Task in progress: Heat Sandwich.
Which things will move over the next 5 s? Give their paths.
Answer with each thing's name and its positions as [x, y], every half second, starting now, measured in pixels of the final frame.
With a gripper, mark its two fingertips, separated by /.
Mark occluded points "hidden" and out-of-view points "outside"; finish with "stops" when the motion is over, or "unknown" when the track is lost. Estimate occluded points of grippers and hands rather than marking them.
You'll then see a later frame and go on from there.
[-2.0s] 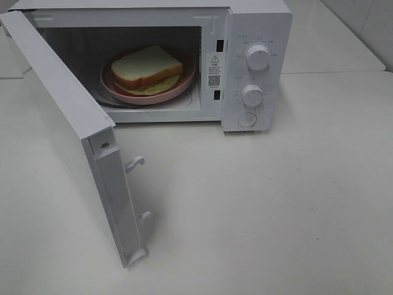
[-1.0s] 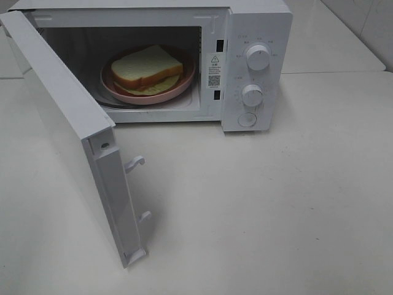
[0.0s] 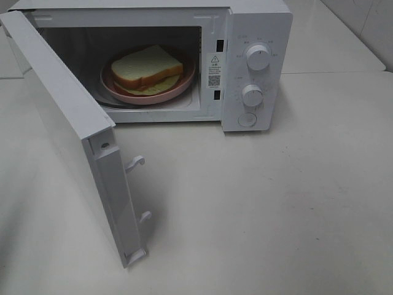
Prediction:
white microwave door: [76, 135] [76, 135] [76, 135] [76, 135] [89, 126] [112, 103] [119, 89] [122, 78] [123, 75] stops
left gripper: outside outside outside [10, 84]/[14, 90] [48, 93]/[52, 98] [94, 79]/[98, 83] [115, 63]/[120, 65] [129, 47]/[135, 49] [135, 44]/[141, 45] [137, 41]/[142, 42] [144, 42]/[149, 44]

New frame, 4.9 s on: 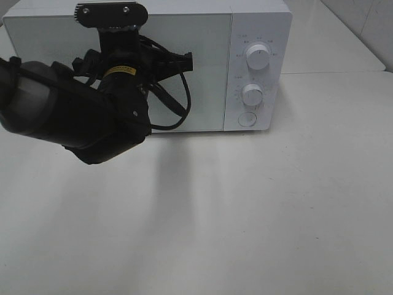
left gripper: [137, 41]/[142, 42] [171, 47]/[176, 50] [168, 91]/[173, 94] [161, 126]/[167, 128] outside outside outside outside outside outside outside

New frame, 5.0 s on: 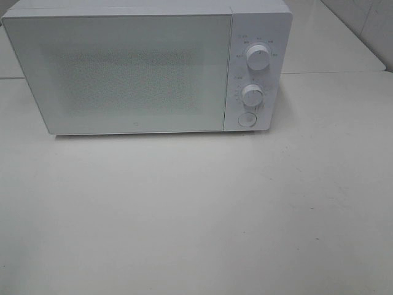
right gripper: outside outside outside outside [275, 58]/[335, 39] [243, 71]/[300, 56] [234, 81]/[287, 72] [229, 95]/[281, 89] [231, 100]/[277, 95] [234, 97]/[272, 94] [238, 94]/[267, 93]

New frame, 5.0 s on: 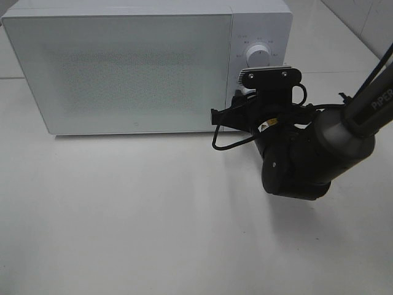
right gripper: [238, 94]/[267, 93] [241, 96]/[264, 94] [242, 95]/[263, 96] [243, 92]/[262, 100] [246, 87]/[259, 103] [251, 85]/[254, 106] [254, 85]/[251, 106] [254, 85]/[251, 106] [247, 74]/[238, 125] [247, 76]/[247, 113] [247, 79]/[255, 102]

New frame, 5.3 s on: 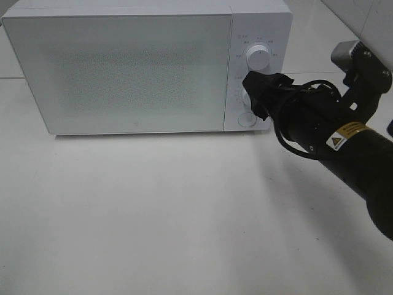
right gripper: [247, 81]/[260, 95] [260, 117]/[275, 117] [273, 134]/[287, 125] [294, 120]/[309, 106] outside outside outside outside outside outside outside

